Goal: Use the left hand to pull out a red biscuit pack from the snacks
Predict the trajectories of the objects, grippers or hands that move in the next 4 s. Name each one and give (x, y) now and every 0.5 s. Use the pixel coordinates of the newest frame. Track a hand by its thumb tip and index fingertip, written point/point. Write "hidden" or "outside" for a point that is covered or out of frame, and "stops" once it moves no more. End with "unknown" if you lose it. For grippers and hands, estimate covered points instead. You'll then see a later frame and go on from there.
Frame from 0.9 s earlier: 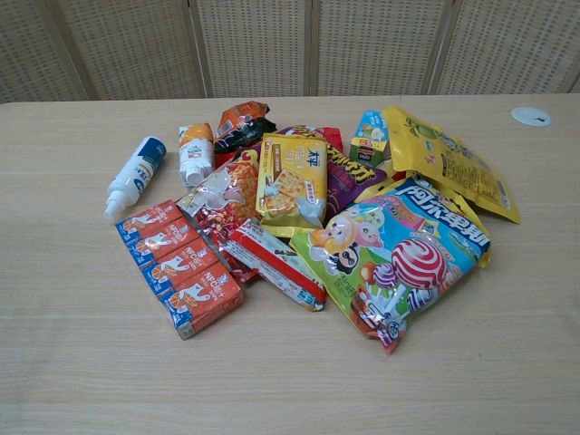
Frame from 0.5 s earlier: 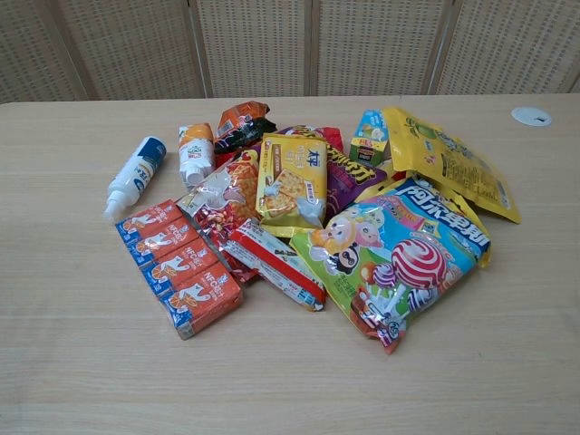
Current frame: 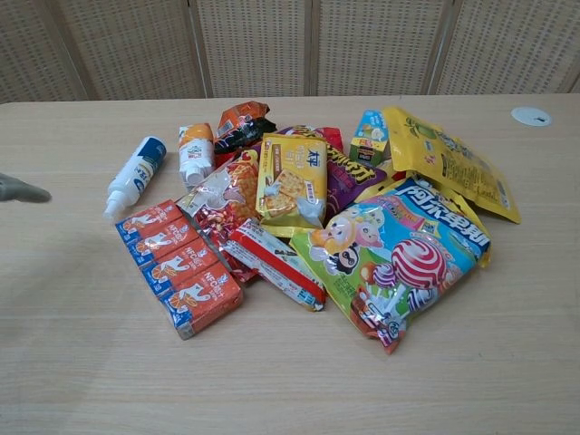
red and blue juice carton multipack: (179, 267) (179, 267) (179, 267) (165, 271) (138, 273) (132, 273) (132, 273) (137, 263) (138, 242)
red and white biscuit pack: (276, 265) (278, 265) (285, 268) (276, 276) (272, 280) (268, 303) stops
white and blue spray bottle: (136, 176) (136, 176) (136, 176) (136, 176) (124, 174) (110, 172) (101, 171) stops
five-fingered robot hand: (0, 281)/(48, 197) (83, 335)/(181, 251) (135, 325)/(230, 247) (107, 344)/(212, 265) (19, 344)/(132, 262) (53, 303)/(164, 235) (90, 312)/(192, 252) (116, 303)/(190, 250) (121, 285)/(188, 227)

